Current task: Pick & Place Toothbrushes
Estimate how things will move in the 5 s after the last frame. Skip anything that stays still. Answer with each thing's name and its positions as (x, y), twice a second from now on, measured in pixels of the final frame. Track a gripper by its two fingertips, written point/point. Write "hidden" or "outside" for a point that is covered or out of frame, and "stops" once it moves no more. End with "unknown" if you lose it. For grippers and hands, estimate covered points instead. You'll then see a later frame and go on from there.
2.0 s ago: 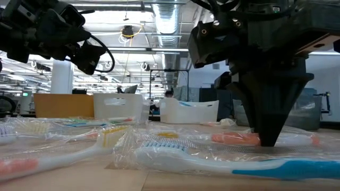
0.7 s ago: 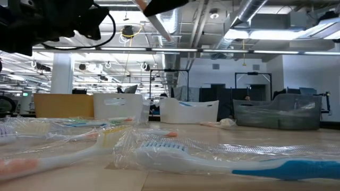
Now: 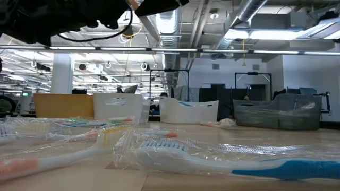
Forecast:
wrapped orange and white toothbrush: (142, 15) (143, 19) (143, 22) (143, 30) (136, 39) (124, 39) (112, 40) (101, 44) (92, 49) (83, 53) (76, 63)
robot's left gripper: outside outside outside (133, 1)/(132, 1) (149, 13)/(149, 13) (142, 15)/(142, 15) (112, 39)/(112, 39) (106, 42)/(106, 43) (96, 45)/(95, 46) (89, 50)/(89, 50) (85, 64)/(85, 64)
robot's right gripper: (137, 13)/(137, 13) (139, 19)/(139, 19) (138, 21)/(139, 21) (155, 23)/(159, 23) outside (256, 4)/(255, 6) (245, 18)/(247, 18) (230, 11)/(234, 13) (218, 31)/(225, 31) (214, 38)/(220, 39) (211, 49)/(216, 48)

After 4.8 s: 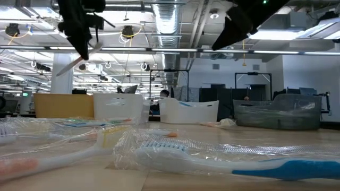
wrapped orange and white toothbrush: (80, 59) (72, 70) (66, 77) (68, 81) (69, 84) (71, 92) hidden hidden hidden hidden hidden
robot's left gripper: (87, 59)/(86, 59) (79, 71)/(79, 71) (75, 78)/(75, 78) (73, 83)/(73, 83) (80, 85)/(80, 85) (81, 92)/(81, 92) (82, 90)/(83, 90) (88, 80)/(89, 80) (87, 86)/(87, 86) (89, 84)/(90, 75) (82, 81)/(80, 72)
robot's right gripper: (213, 48)/(217, 47) (207, 46)/(212, 45) (206, 45)/(210, 45) stops

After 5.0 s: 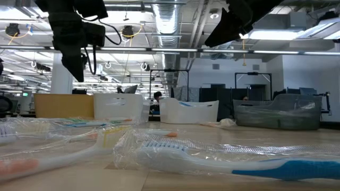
wrapped green and white toothbrush: (88, 121) (88, 121) (88, 121) (88, 121) (87, 121) (87, 121) (87, 121) (78, 116) (68, 104) (88, 62) (125, 23)
wrapped pink and white toothbrush: (106, 120) (106, 120) (106, 120) (106, 120) (106, 120) (106, 120) (106, 120) (104, 118) (104, 113) (113, 113) (120, 124)
robot's left gripper: (82, 81)/(80, 72) (69, 91)/(67, 84) (66, 105)/(64, 100) (66, 113)/(62, 109) (64, 121)/(59, 119) (58, 129)/(54, 129) (57, 130)/(56, 130) (50, 128)/(50, 128) (54, 110)/(54, 110) (105, 63)/(104, 63) (140, 5)/(139, 5)
robot's right gripper: (205, 44)/(209, 46) (205, 45)/(209, 46) (205, 45)/(208, 46) (205, 45)/(208, 46) (205, 45)/(208, 46) (205, 45)/(208, 46) (205, 45)/(208, 46) (201, 38)/(204, 42) (197, 31)/(201, 37) (197, 29)/(200, 36) (187, 6)/(187, 16)

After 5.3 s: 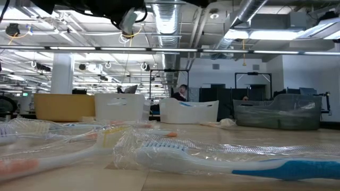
wrapped green and white toothbrush: (129, 19) (132, 23) (134, 25) (141, 19) (167, 33) (219, 34) (257, 39) (266, 56) (275, 73) (279, 81) (283, 89)
robot's left gripper: (143, 3)/(143, 3) (148, 12)/(147, 12) (148, 13)/(147, 12) (150, 15)/(146, 10) (151, 18)/(144, 7) (146, 32)/(137, 24) (144, 36)/(135, 28) (140, 44)/(131, 37) (139, 45)/(130, 39) (139, 48)/(130, 42) (138, 48)/(129, 42)
robot's right gripper: outside outside outside outside (162, 4)/(163, 4) (224, 19)/(225, 19) (244, 25)/(245, 25) (260, 43)/(261, 43) (264, 73)/(265, 72) (269, 84)/(270, 84) (274, 93)/(275, 92)

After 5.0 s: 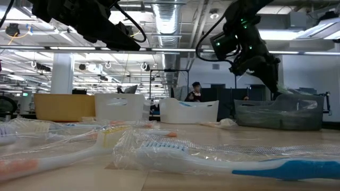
wrapped green and white toothbrush: (283, 89) (282, 96) (280, 102) (279, 108) (279, 109) stops
robot's left gripper: (138, 48)/(129, 42) (138, 49)/(129, 43) (137, 50)/(128, 44) (135, 54)/(126, 48) (133, 57)/(123, 52) (131, 60)/(120, 56) (129, 63)/(118, 59) (125, 72)/(114, 69) stops
robot's right gripper: (274, 93)/(275, 92) (272, 102)/(273, 102) (272, 102)/(273, 101) (270, 99)/(272, 98) (246, 71)/(246, 71) (225, 49)/(223, 51) (230, 58)/(227, 60) (227, 33)/(223, 37) (194, 42)/(191, 43) (190, 44)/(188, 46) (190, 43)/(188, 46)

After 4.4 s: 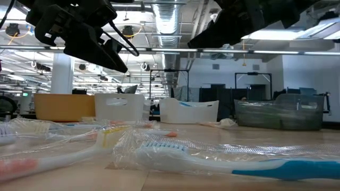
robot's left gripper: (125, 71)/(115, 68) (126, 71)/(115, 67) (124, 73)/(113, 70) (112, 72)/(99, 69) (102, 45)/(89, 37) (96, 58)/(82, 51) (97, 57)/(82, 50) (97, 57)/(83, 49) (97, 57)/(83, 49) (98, 55)/(84, 48) (99, 54)/(85, 47)
robot's right gripper: (190, 44)/(188, 46) (190, 43)/(188, 46) (190, 43)/(188, 46) (190, 43)/(188, 46) (191, 42)/(189, 45) (191, 42)/(189, 45) (190, 28)/(187, 32) (153, 61)/(151, 62) (151, 88)/(146, 89) (152, 106)/(142, 110) (153, 104)/(141, 109)

